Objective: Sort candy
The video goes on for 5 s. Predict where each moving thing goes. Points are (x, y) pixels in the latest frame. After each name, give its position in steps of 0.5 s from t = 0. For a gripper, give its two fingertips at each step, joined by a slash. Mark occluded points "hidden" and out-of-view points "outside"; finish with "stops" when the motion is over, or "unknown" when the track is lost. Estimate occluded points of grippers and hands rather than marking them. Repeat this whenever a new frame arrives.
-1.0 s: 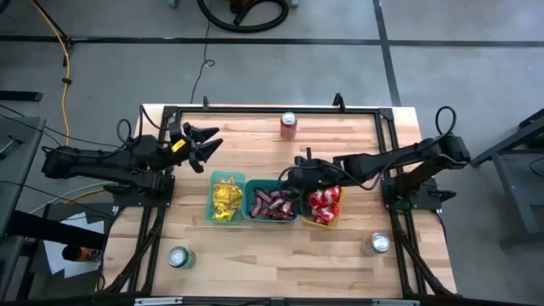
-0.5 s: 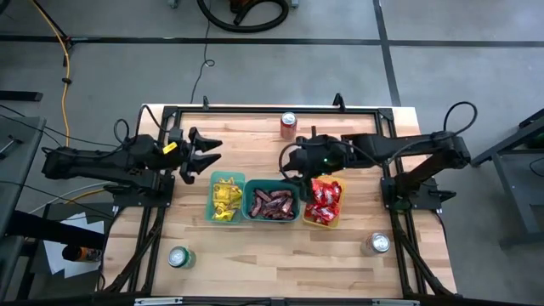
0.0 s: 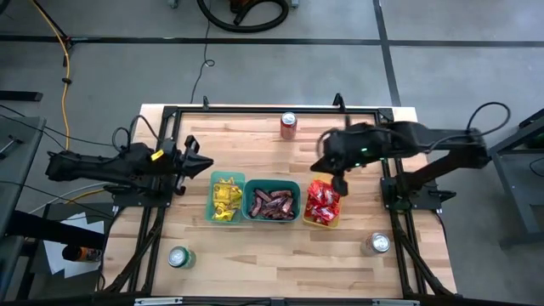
robot's left gripper: (213, 162)/(213, 163) (204, 164)/(204, 165) (207, 167)/(207, 167) (208, 167)/(208, 167) (209, 168)/(209, 168) (209, 168)/(209, 168) (209, 168)/(209, 168) (205, 167)/(205, 167) (207, 168)/(207, 168) (207, 168)/(207, 168) (214, 175)/(214, 175)
robot's right gripper: (311, 170)/(311, 170) (329, 157)/(329, 157) (335, 171)/(335, 171) (332, 173)/(332, 173) (337, 174)/(337, 174) (338, 178)/(338, 178) (335, 182)/(335, 182) (339, 177)/(339, 177) stops

